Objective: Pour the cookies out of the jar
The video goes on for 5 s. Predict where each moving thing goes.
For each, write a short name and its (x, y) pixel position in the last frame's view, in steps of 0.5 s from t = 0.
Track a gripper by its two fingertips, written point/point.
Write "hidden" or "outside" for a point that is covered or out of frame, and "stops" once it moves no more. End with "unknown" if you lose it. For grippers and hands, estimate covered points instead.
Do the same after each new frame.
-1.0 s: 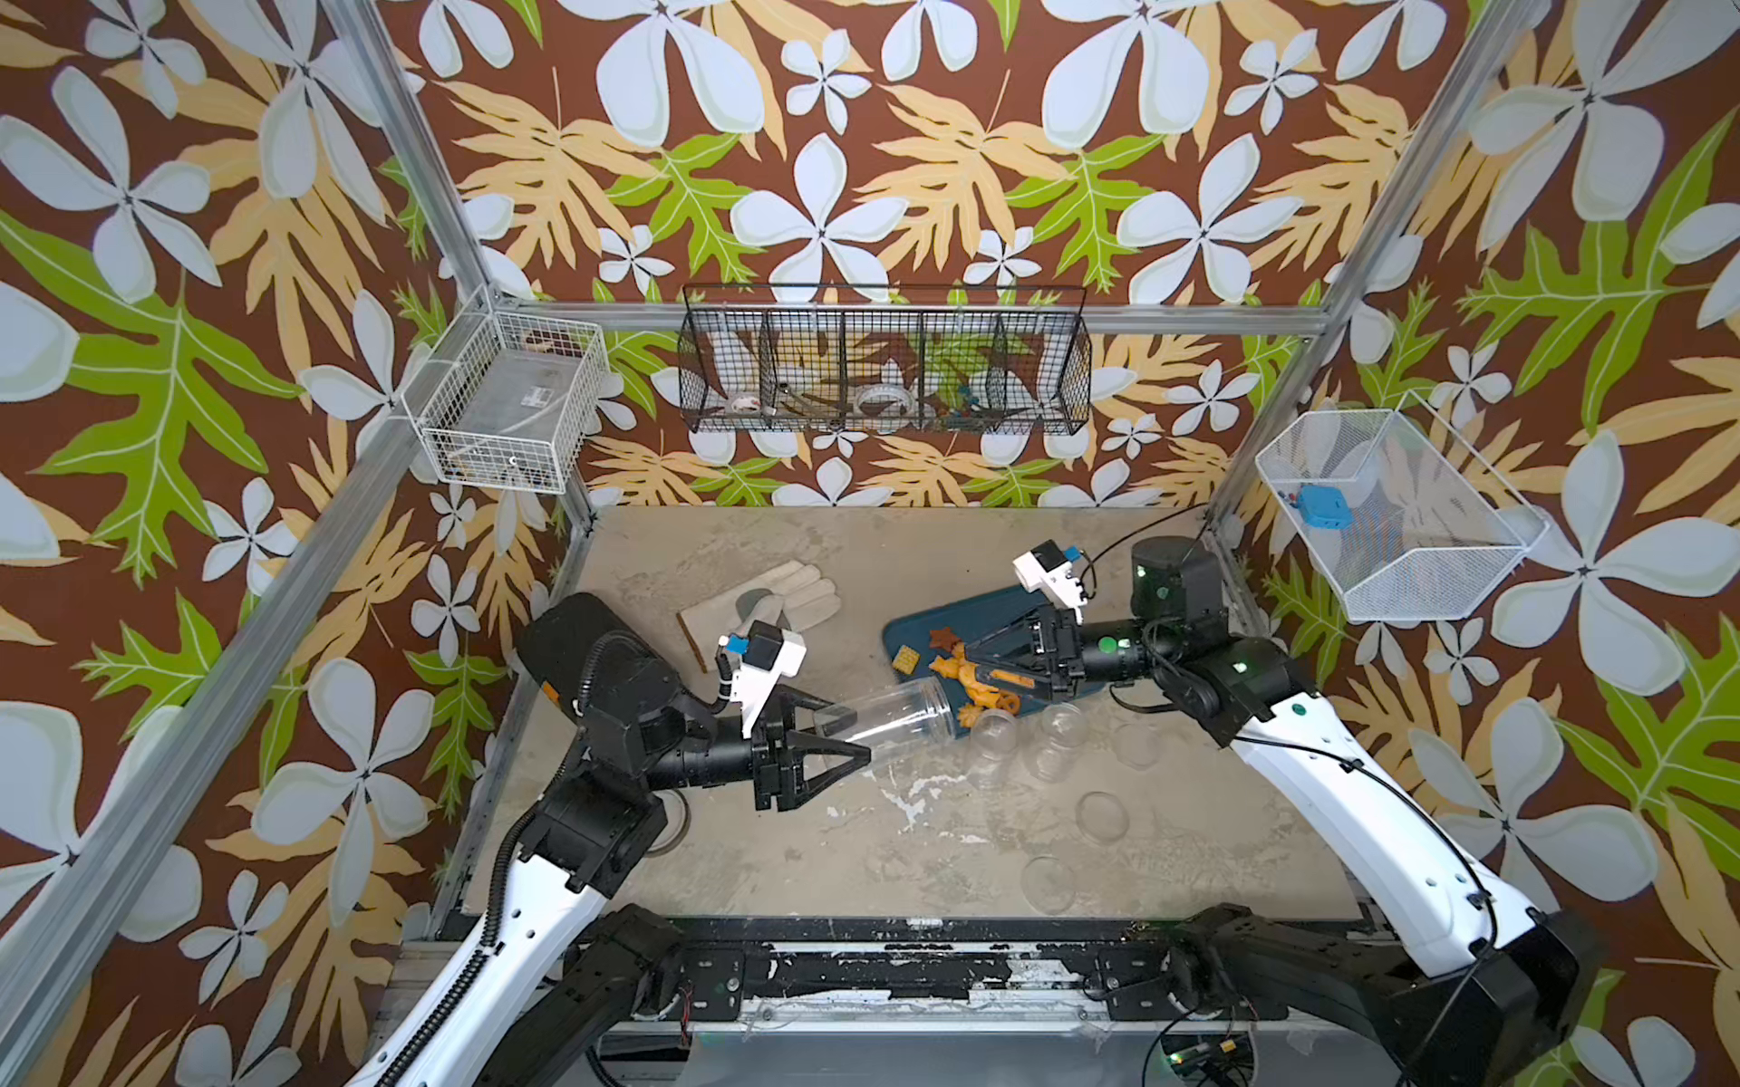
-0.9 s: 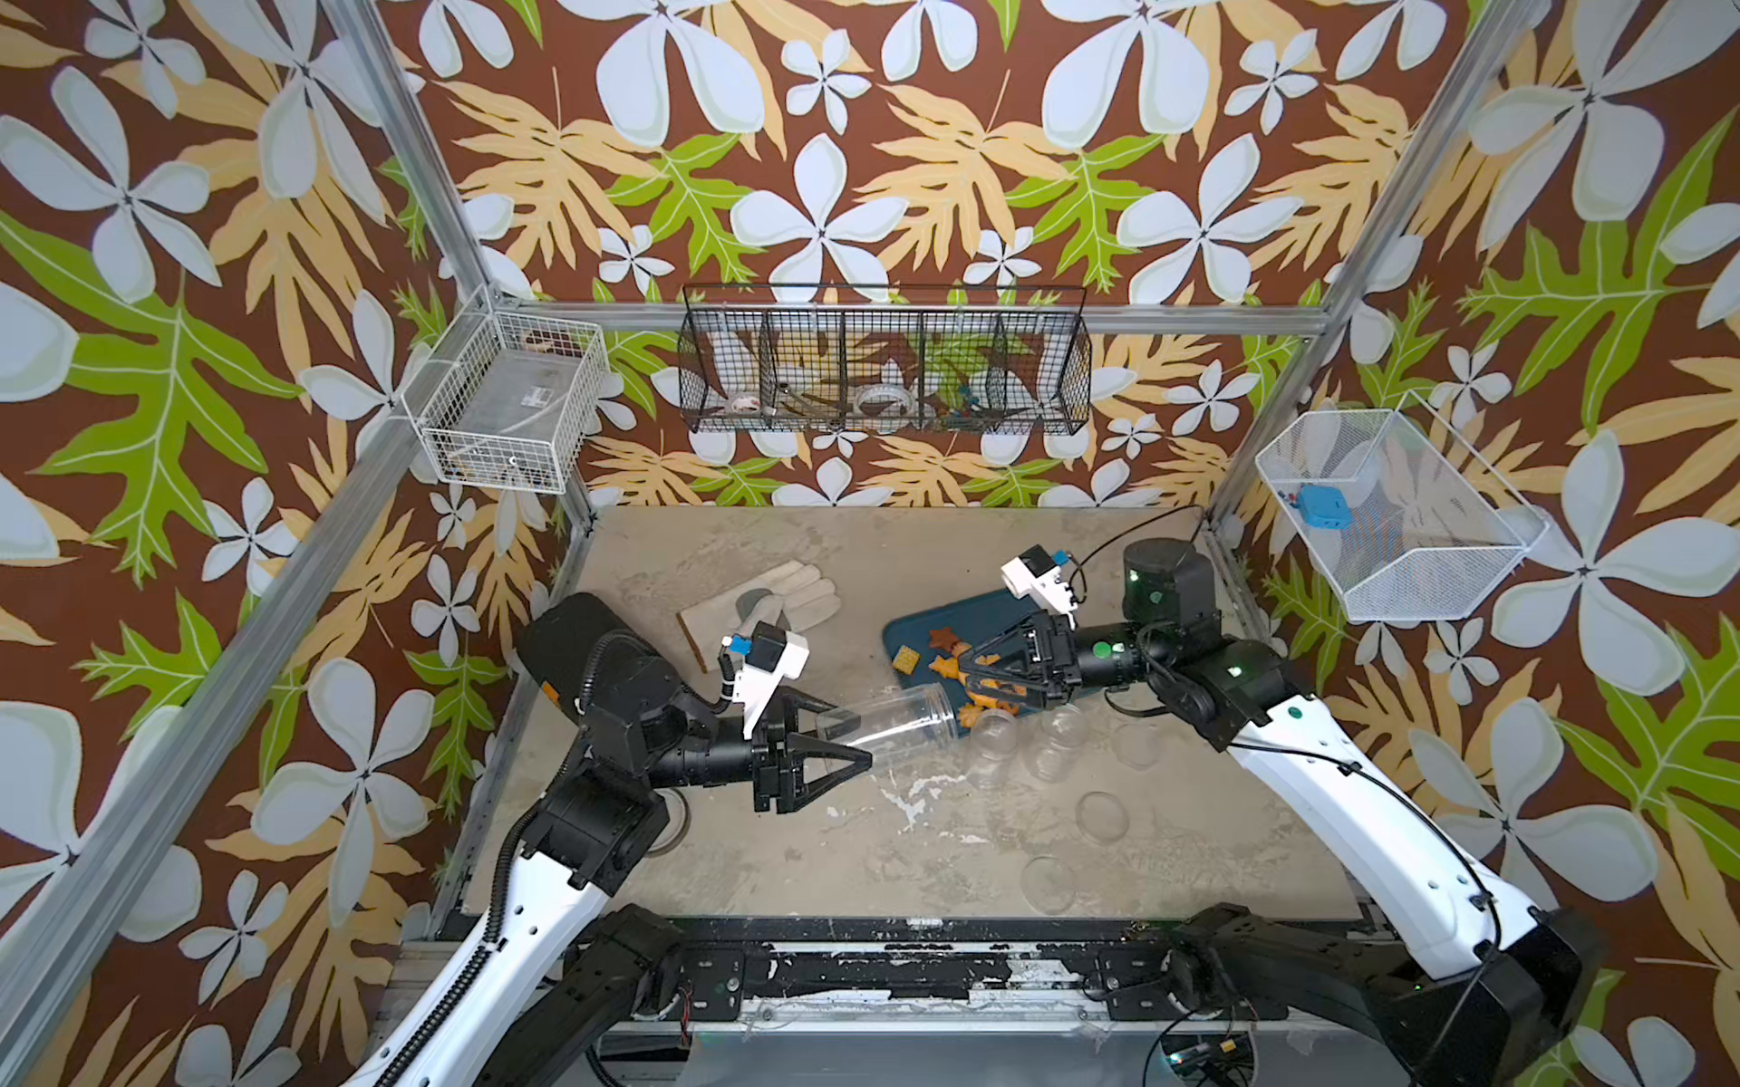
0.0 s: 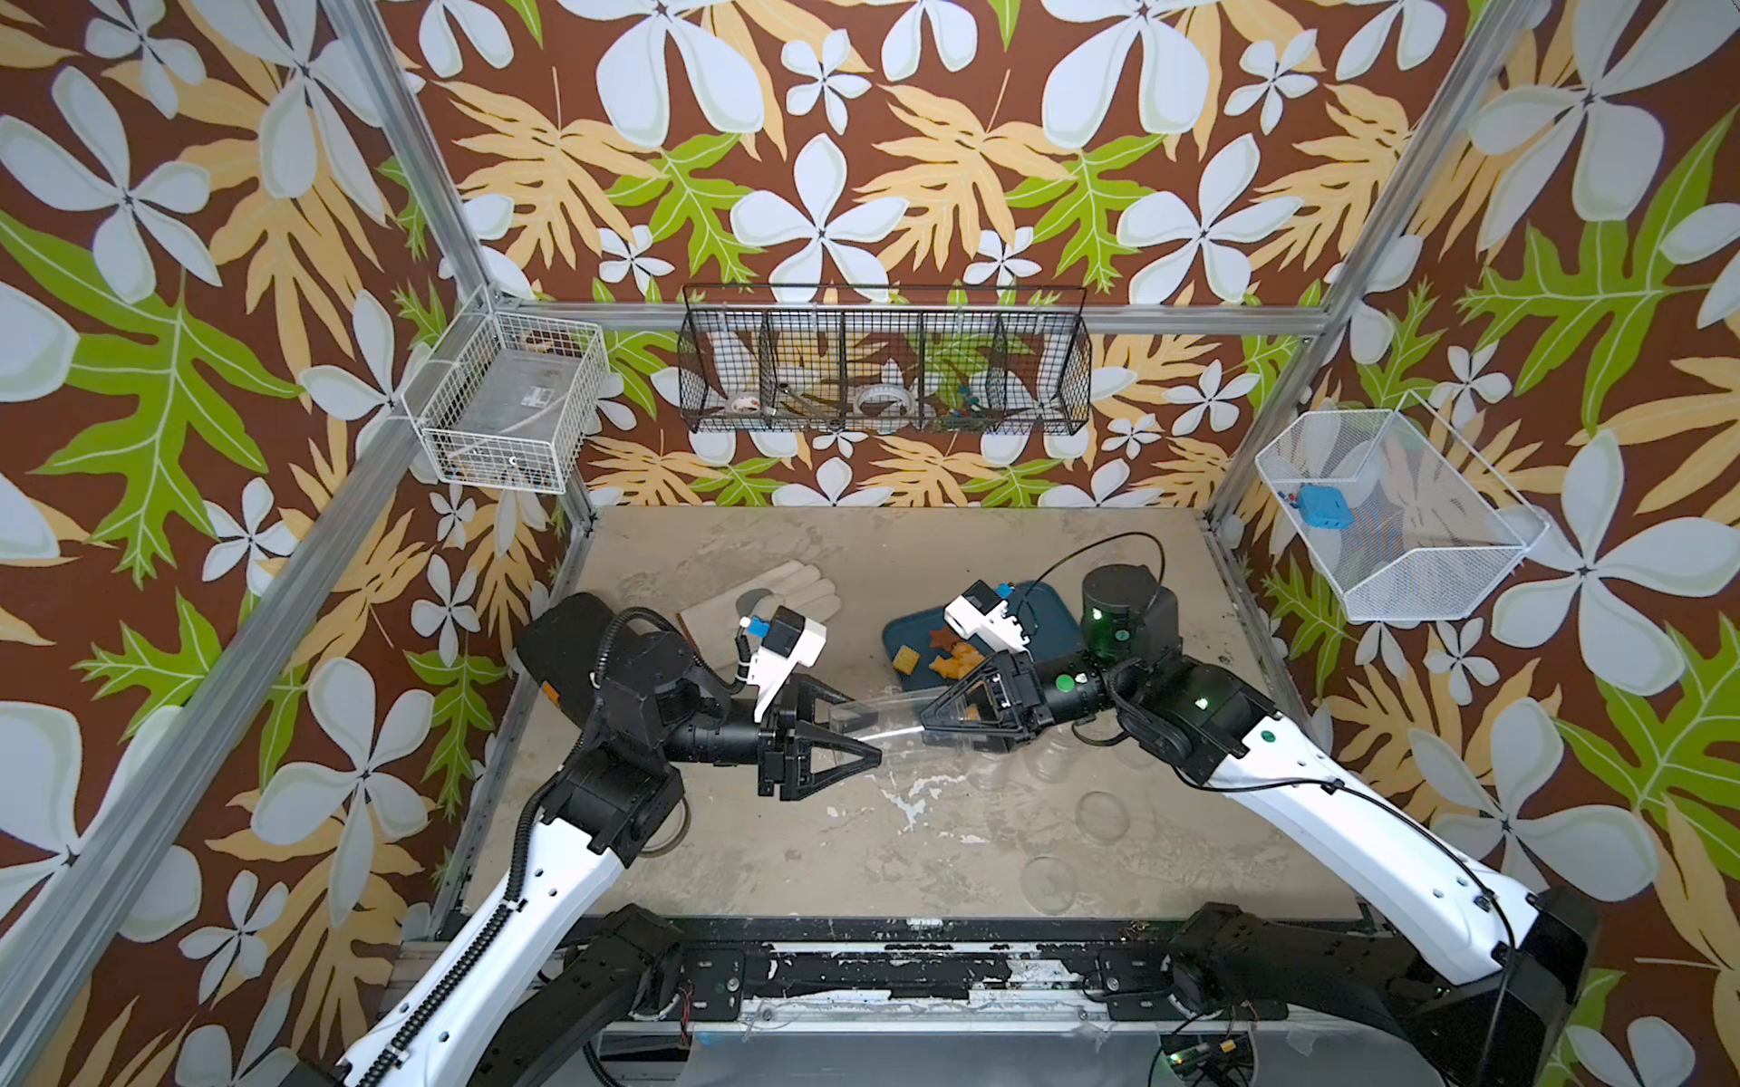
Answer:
clear plastic jar: (892, 720) (892, 720) (892, 720) (895, 720) (896, 720) (907, 711) (917, 701) (897, 718) (896, 747) (903, 758) (903, 760)
robot's left gripper: (877, 719)/(878, 755) (877, 717)/(879, 754) (879, 716)/(880, 753) (878, 715)/(881, 751) (874, 712)/(882, 752) (869, 699)/(884, 751) (819, 656)/(864, 694) (742, 648)/(800, 652) (726, 679)/(783, 676) stops
robot's right gripper: (923, 721)/(922, 737) (921, 722)/(921, 736) (921, 725)/(922, 738) (920, 725)/(922, 736) (925, 725)/(927, 735) (927, 725)/(929, 734) (942, 697)/(949, 705) (886, 735)/(914, 721) (885, 775)/(915, 748) (897, 782)/(928, 749) (896, 791)/(932, 750)

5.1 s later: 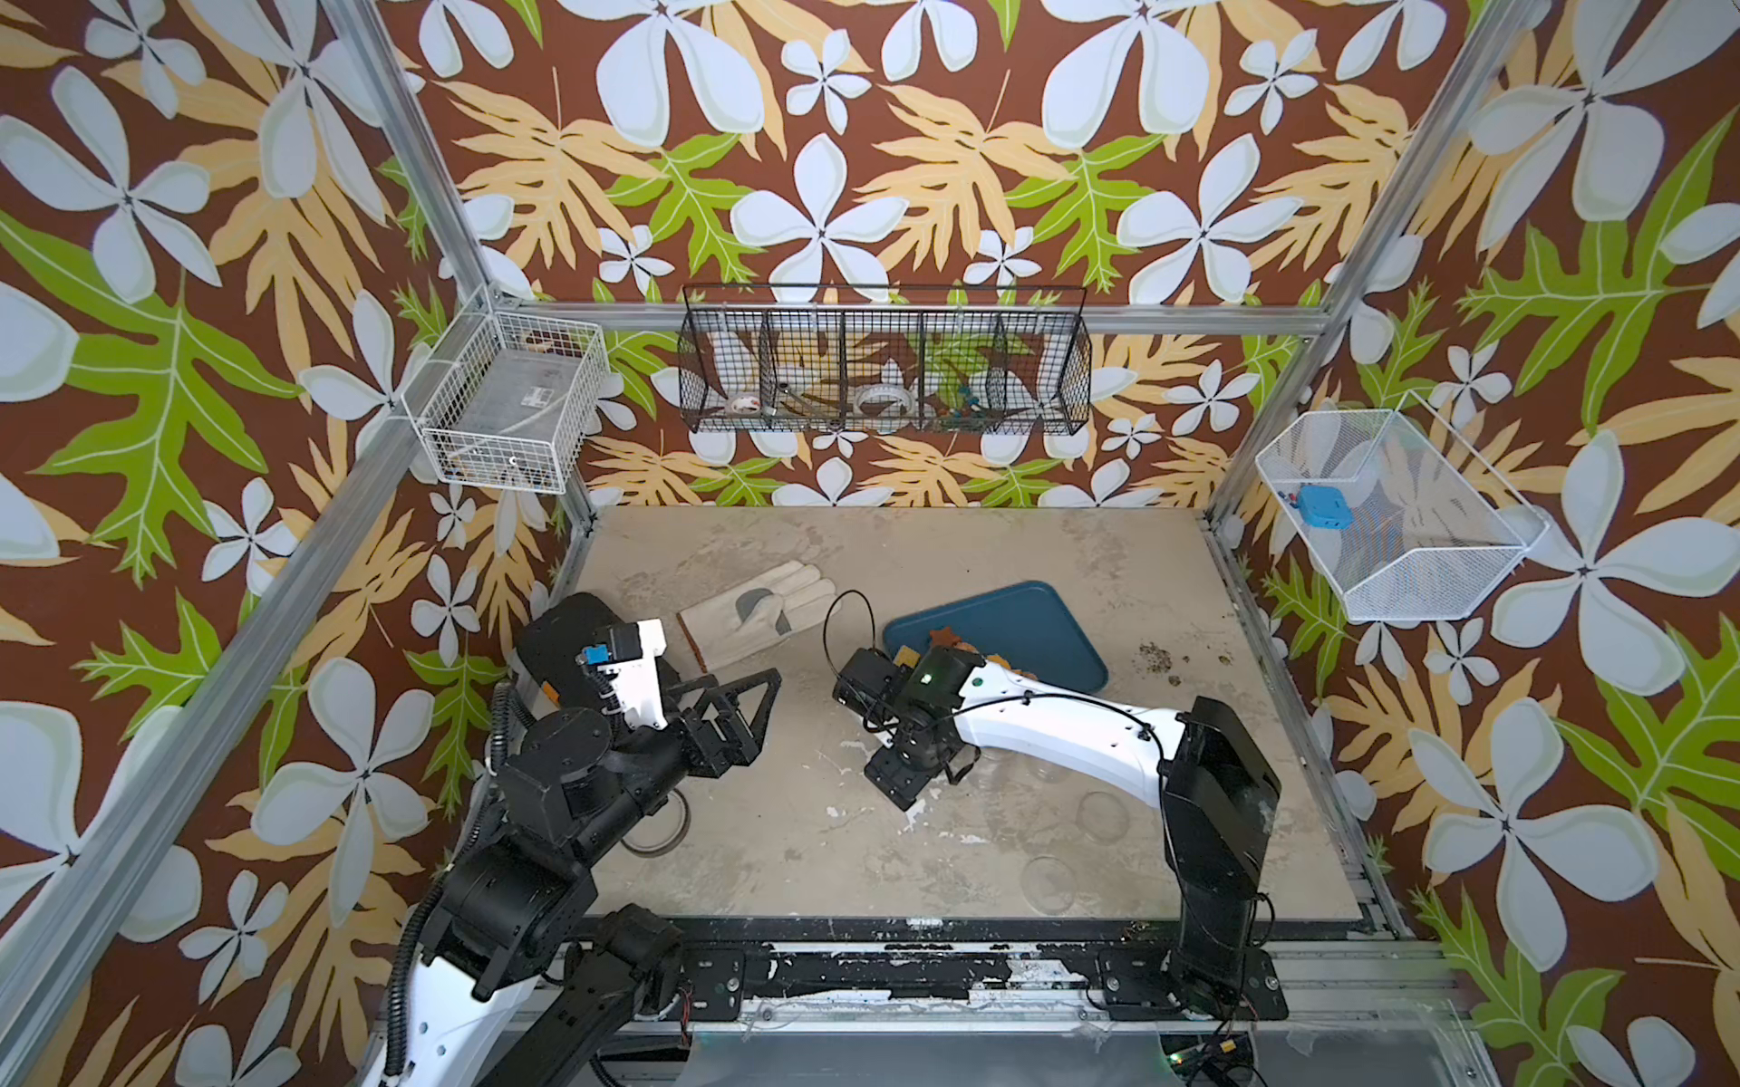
robot's left gripper: (721, 680)/(779, 675) (722, 680)/(781, 676) (726, 673)/(786, 669) (720, 657)/(780, 647) (674, 651)/(738, 625) (630, 681)/(700, 644) (628, 692)/(697, 657) (624, 684)/(692, 657) (626, 698)/(695, 678) (631, 678)/(700, 661) (646, 668)/(714, 657)
robot's right gripper: (895, 792)/(933, 749) (890, 795)/(936, 744) (865, 741)/(921, 688) (985, 564)/(1052, 560) (1049, 576)/(1121, 572) (1116, 623)/(1191, 625) (1118, 664)/(1188, 669) (1115, 660)/(1185, 664) stops

